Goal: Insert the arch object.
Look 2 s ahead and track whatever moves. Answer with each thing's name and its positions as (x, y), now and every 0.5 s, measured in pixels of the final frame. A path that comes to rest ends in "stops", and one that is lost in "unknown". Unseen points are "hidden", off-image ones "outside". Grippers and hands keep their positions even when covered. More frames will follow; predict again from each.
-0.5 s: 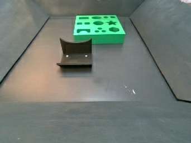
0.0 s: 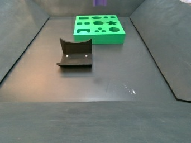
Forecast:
purple arch peg: (100, 2) (94, 7) (90, 10) (86, 13) (82, 15)

